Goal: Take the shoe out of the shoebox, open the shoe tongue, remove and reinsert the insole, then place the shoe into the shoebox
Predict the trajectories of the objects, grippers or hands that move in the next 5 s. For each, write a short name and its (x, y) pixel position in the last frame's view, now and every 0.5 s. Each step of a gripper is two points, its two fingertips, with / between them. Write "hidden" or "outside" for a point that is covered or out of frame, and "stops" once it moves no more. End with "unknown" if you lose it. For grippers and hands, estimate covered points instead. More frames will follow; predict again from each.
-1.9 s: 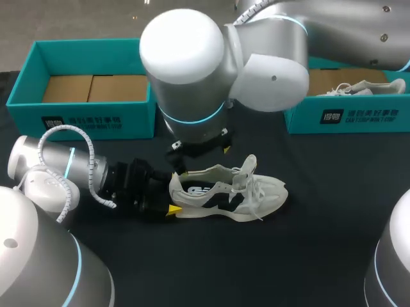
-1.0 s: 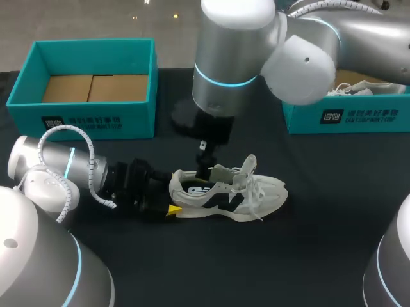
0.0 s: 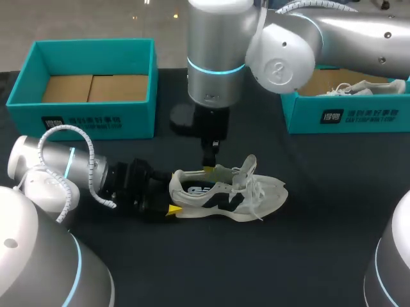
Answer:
right gripper: (209, 173)/(211, 164) (209, 182)/(211, 174) (210, 187)/(212, 179) (212, 188)/(213, 182) (211, 193)/(213, 186) (207, 197)/(209, 190) (206, 196)/(208, 189) (206, 193)/(208, 187) (206, 191)/(208, 184) (204, 191)/(206, 185) (200, 197)/(203, 190)

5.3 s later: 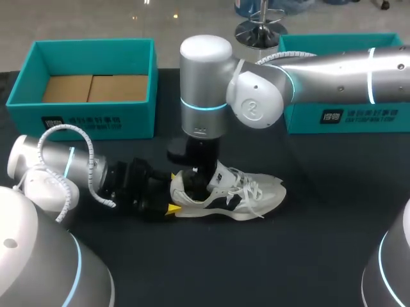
right gripper: (199, 200)/(202, 194) (198, 199)/(200, 192) (196, 198)/(199, 191) (201, 188)/(206, 181) (207, 177)/(214, 171) (209, 174)/(216, 167) (208, 174)/(216, 166) (204, 179)/(211, 170) (201, 181)/(206, 174) (200, 182)/(203, 177) (203, 177)/(205, 173)

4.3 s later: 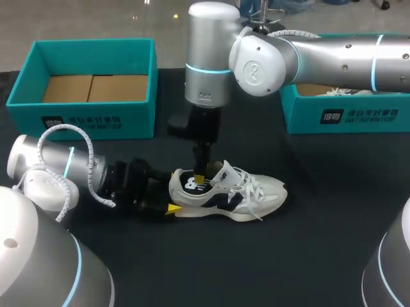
black insole: (227, 192) (228, 189) (228, 185) (229, 182) (217, 178) (204, 162) (194, 114) (195, 82) (196, 75) (194, 71) (183, 63)
right gripper: (199, 184)/(202, 179) (202, 179)/(204, 174) (205, 174)/(207, 170) (208, 168)/(209, 165) (194, 162)/(196, 159) (180, 135)/(183, 134) (167, 87)/(171, 88) (166, 58)/(170, 60) (169, 48)/(173, 50) (170, 39)/(174, 41) (166, 25)/(170, 28)

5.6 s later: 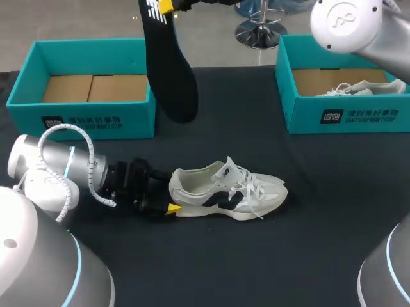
black insole: (168, 54) (183, 45) (209, 36) (210, 35) (209, 35) (209, 34) (209, 34) (209, 34) (210, 25) (213, 18) (215, 17)
left gripper: (181, 207)/(183, 178) (181, 207)/(183, 178) (181, 207)/(183, 178) (182, 208)/(183, 178) (176, 210)/(178, 178) (166, 211)/(170, 178) (151, 203)/(159, 172) (150, 199)/(159, 167) (150, 200)/(159, 168) (155, 197)/(165, 165) (168, 192)/(178, 159)
right gripper: (160, 8)/(165, 11) (183, 0)/(187, 1) outside outside outside outside outside outside outside outside outside

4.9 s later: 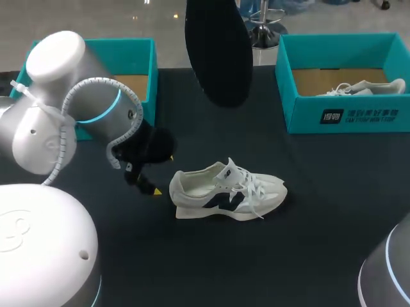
white sneaker with black logo: (229, 193) (229, 193) (228, 192) (228, 191) (223, 191) (215, 188) (208, 198) (209, 206) (217, 212) (220, 212) (223, 212)
left gripper: (162, 194)/(173, 161) (190, 185)/(197, 153) (197, 185)/(202, 165) (204, 184)/(207, 177) (206, 176)/(209, 173) (210, 164)/(214, 163) (216, 176)/(220, 175) (220, 185)/(225, 184) (225, 190)/(231, 189) (220, 175)/(242, 165) (211, 161)/(244, 142)

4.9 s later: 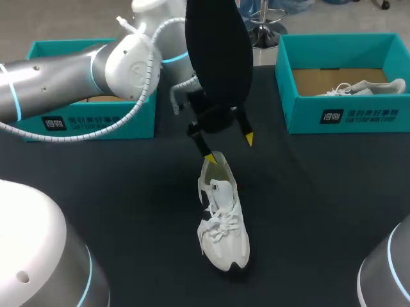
black insole: (215, 17) (215, 17) (215, 17) (215, 17) (215, 17) (215, 17) (221, 19) (227, 54) (239, 91) (238, 109) (224, 102)
left gripper: (217, 163)/(250, 146) (190, 154)/(218, 126) (185, 148)/(201, 111) (194, 144)/(195, 102) (205, 137)/(203, 96) (215, 130)/(212, 86) (212, 123)/(209, 83) (204, 122)/(200, 87) (201, 114)/(195, 81) (197, 115)/(192, 81) (196, 116)/(190, 82)
right gripper: outside outside outside outside outside outside outside (233, 0)/(238, 2) (245, 36)/(249, 42) (247, 58)/(251, 63) (230, 54)/(233, 58)

